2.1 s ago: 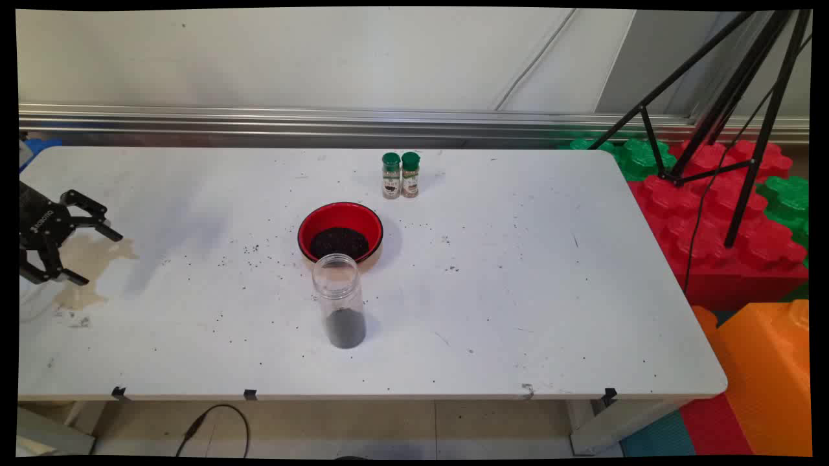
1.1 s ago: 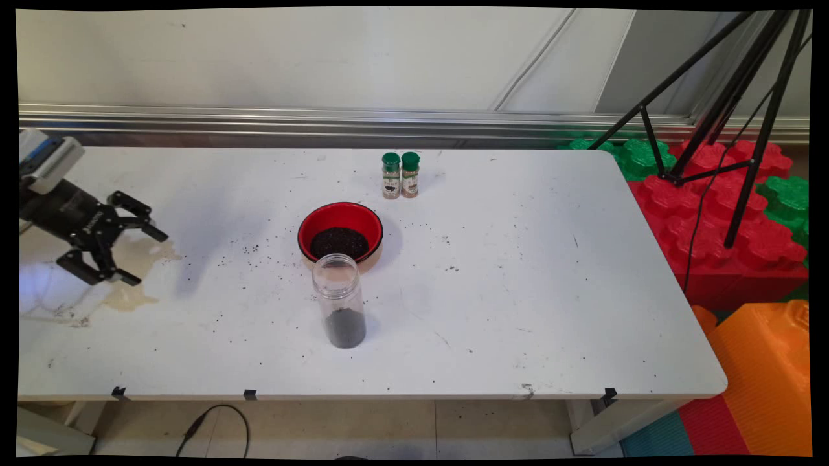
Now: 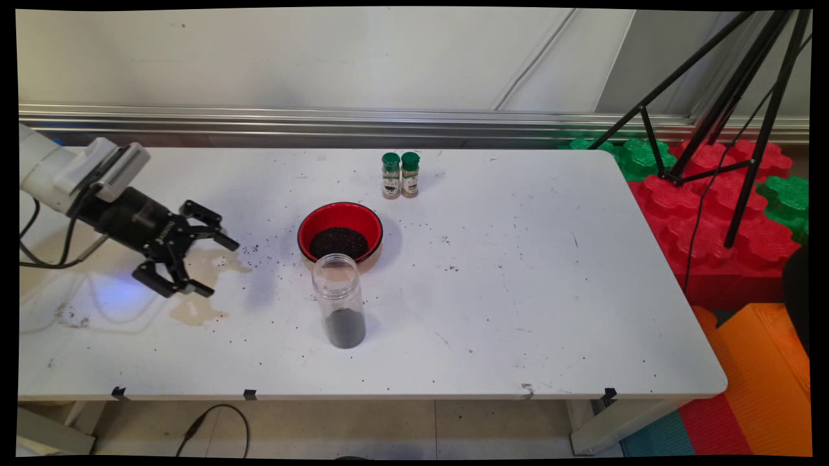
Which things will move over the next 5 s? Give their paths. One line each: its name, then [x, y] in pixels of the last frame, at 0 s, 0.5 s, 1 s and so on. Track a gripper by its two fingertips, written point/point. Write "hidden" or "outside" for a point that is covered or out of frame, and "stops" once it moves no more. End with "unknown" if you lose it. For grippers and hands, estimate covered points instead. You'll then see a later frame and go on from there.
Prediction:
clear plastic jar: [341, 302] [341, 302] [341, 302] [341, 302] [341, 302] [341, 301] [342, 300] [344, 299] [350, 285] [357, 262] [364, 225]
black two-finger gripper: [237, 247]/[212, 293] [273, 249]/[250, 297] [312, 255]/[286, 303] [335, 261]/[311, 311] [349, 273]/[327, 322] [358, 281]/[339, 327] [365, 285]/[351, 323] [366, 285]/[355, 319] [370, 271]/[361, 304] [376, 250]/[370, 281] [381, 214]/[378, 242]

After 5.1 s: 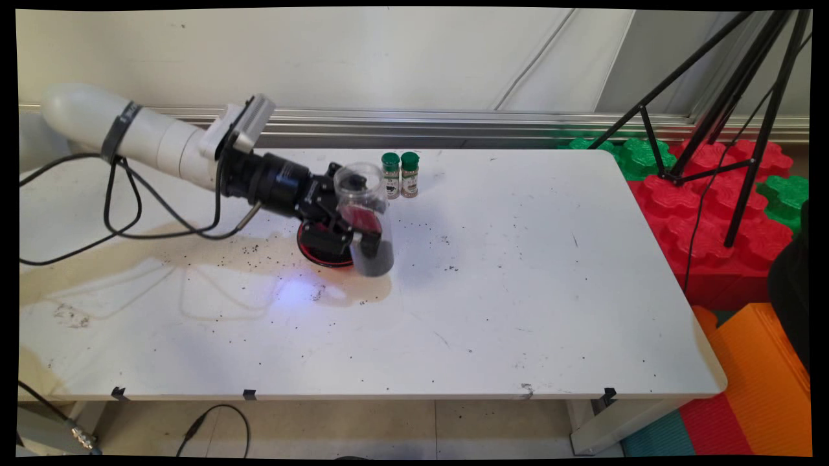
clear plastic jar: [365, 220] [361, 195] [357, 169] [351, 147] [340, 138] [329, 131] [323, 132] [319, 133] [320, 135] stops
black two-finger gripper: [382, 210]/[380, 237] [378, 185]/[376, 211] [374, 160]/[372, 185] [368, 138]/[367, 163] [356, 129]/[354, 154] [345, 122]/[342, 148] [338, 122]/[336, 150] [334, 123]/[331, 153] [334, 126]/[331, 159] stops

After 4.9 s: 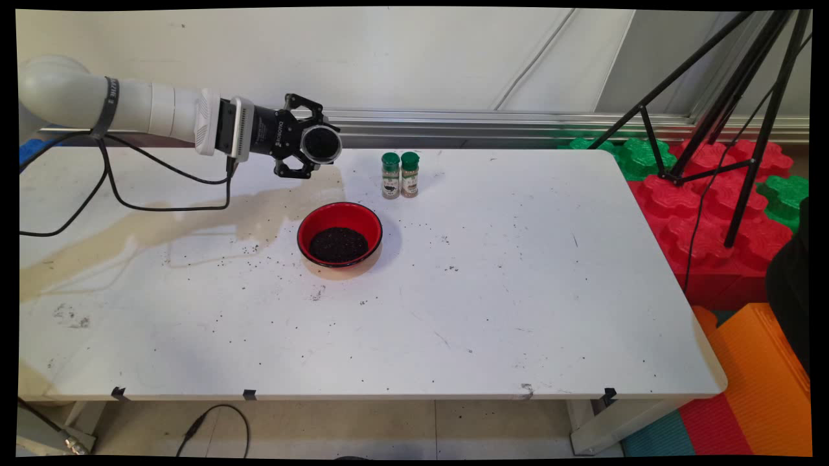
black two-finger gripper: [337, 129]/[333, 162] [339, 131]/[334, 161] [341, 132]/[335, 160] [344, 132]/[337, 157] [347, 133]/[339, 154] [350, 135]/[342, 153] [353, 137]/[346, 152] [356, 140]/[349, 152] stops

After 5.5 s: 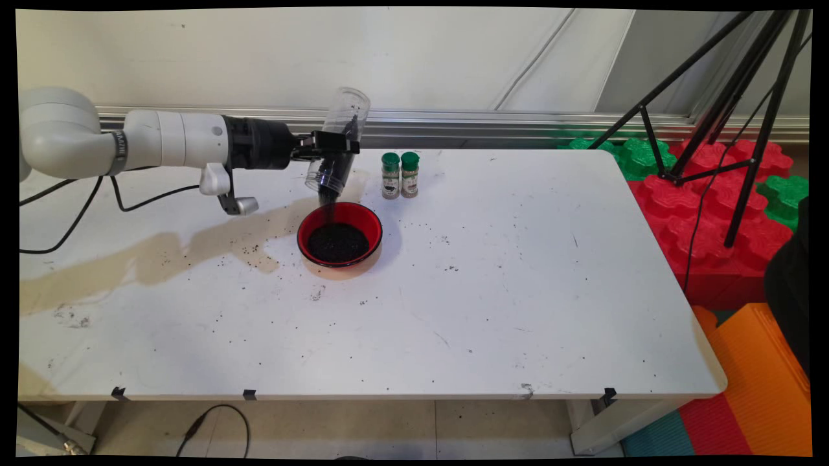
clear plastic jar: [338, 142] [338, 142] [338, 142] [338, 140] [339, 136] [339, 133] [339, 127] [338, 124] [337, 123] [338, 133] [330, 139]

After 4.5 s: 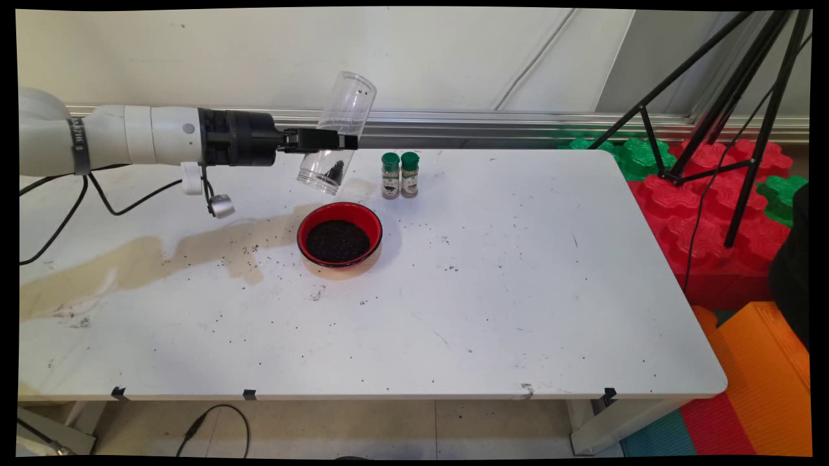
clear plastic jar: [338, 133] [329, 140] [319, 145] [308, 145] [303, 142] [305, 134] [308, 123] [310, 125] [310, 148] [316, 199] [321, 233]
black two-finger gripper: [358, 142]/[352, 146] [349, 144]/[340, 154] [340, 144]/[328, 161] [332, 137]/[319, 163] [329, 129]/[316, 165] [331, 119]/[320, 159] [334, 109]/[325, 149] [335, 112]/[327, 152] [332, 135]/[326, 172] [339, 186]/[331, 223] [343, 219]/[335, 256]

